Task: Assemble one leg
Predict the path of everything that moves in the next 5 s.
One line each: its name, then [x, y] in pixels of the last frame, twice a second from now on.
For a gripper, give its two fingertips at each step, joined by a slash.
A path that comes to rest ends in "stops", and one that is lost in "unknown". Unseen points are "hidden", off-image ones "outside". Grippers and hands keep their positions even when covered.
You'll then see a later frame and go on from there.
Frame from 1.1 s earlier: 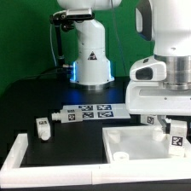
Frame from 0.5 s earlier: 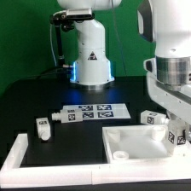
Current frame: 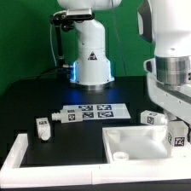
gripper: [178, 130]/[189, 138] [162, 133]/outside [158, 136]/outside [165, 135]/[183, 136] [170, 133]/[182, 137] [177, 132]/[180, 138] [178, 132]/[180, 139] [171, 130]/outside [165, 132]/outside [166, 136]/[189, 138] [170, 135]/[183, 139]

